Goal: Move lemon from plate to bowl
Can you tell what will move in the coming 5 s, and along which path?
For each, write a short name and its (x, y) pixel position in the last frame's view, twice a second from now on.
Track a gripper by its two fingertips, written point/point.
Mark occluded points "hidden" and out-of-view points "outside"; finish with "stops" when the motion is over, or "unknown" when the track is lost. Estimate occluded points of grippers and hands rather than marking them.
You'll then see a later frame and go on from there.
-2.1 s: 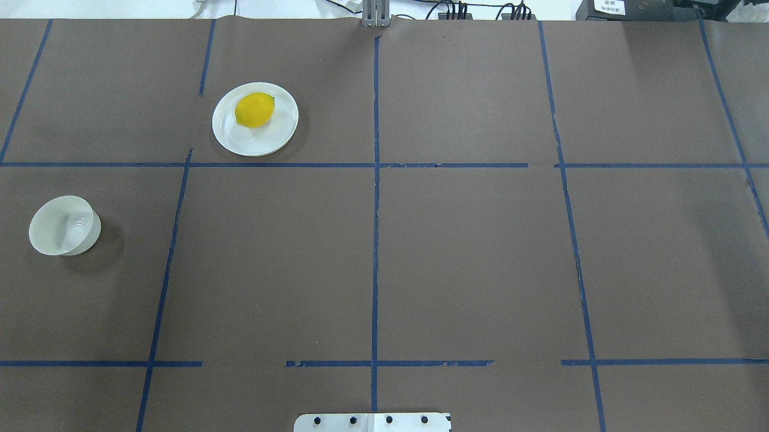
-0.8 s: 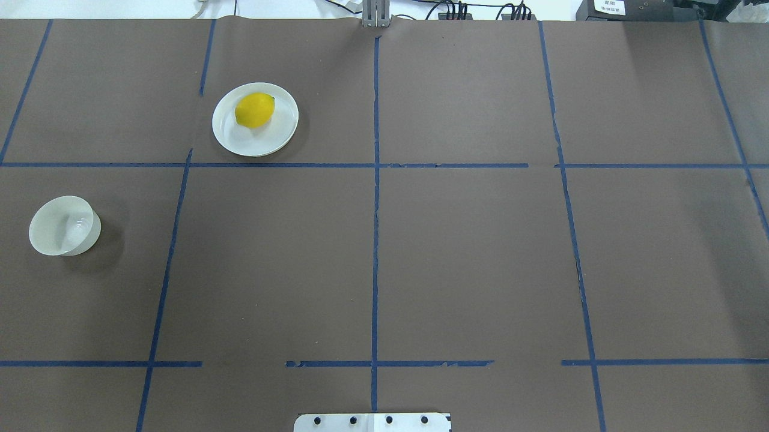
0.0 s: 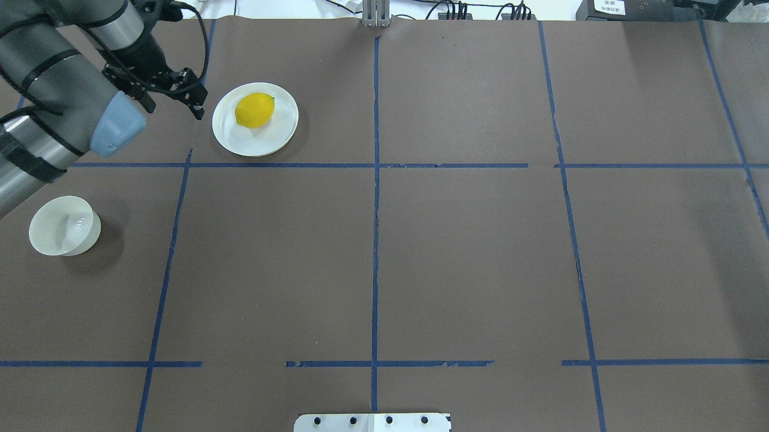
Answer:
yellow lemon: (255, 109) (255, 109) (255, 109) (255, 109) (254, 110) (253, 111) (244, 95) (217, 92) (98, 160) (33, 217) (28, 225)
black robot gripper: (150, 109)/(199, 116) (195, 94)/(241, 103) (219, 93)/(263, 102) (228, 100)/(271, 109) (235, 106)/(275, 115) (235, 109)/(271, 118) (226, 92)/(265, 101) (199, 88)/(239, 98) (77, 155)/(123, 162) (10, 212)/(60, 216) (4, 220)/(56, 222)

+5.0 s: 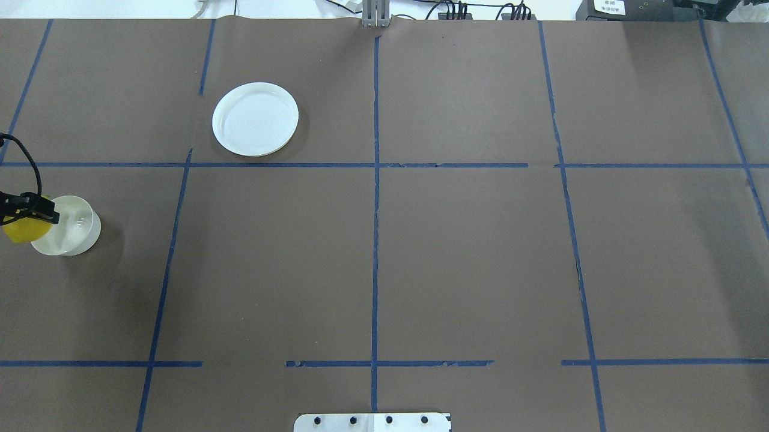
yellow lemon: (28, 224) (42, 228) (56, 232) stops
black robot gripper: (4, 220)/(55, 222) (16, 220)/(65, 221) (29, 220)/(75, 221) (18, 213)/(66, 215) (2, 205)/(54, 208) outside outside outside outside outside outside

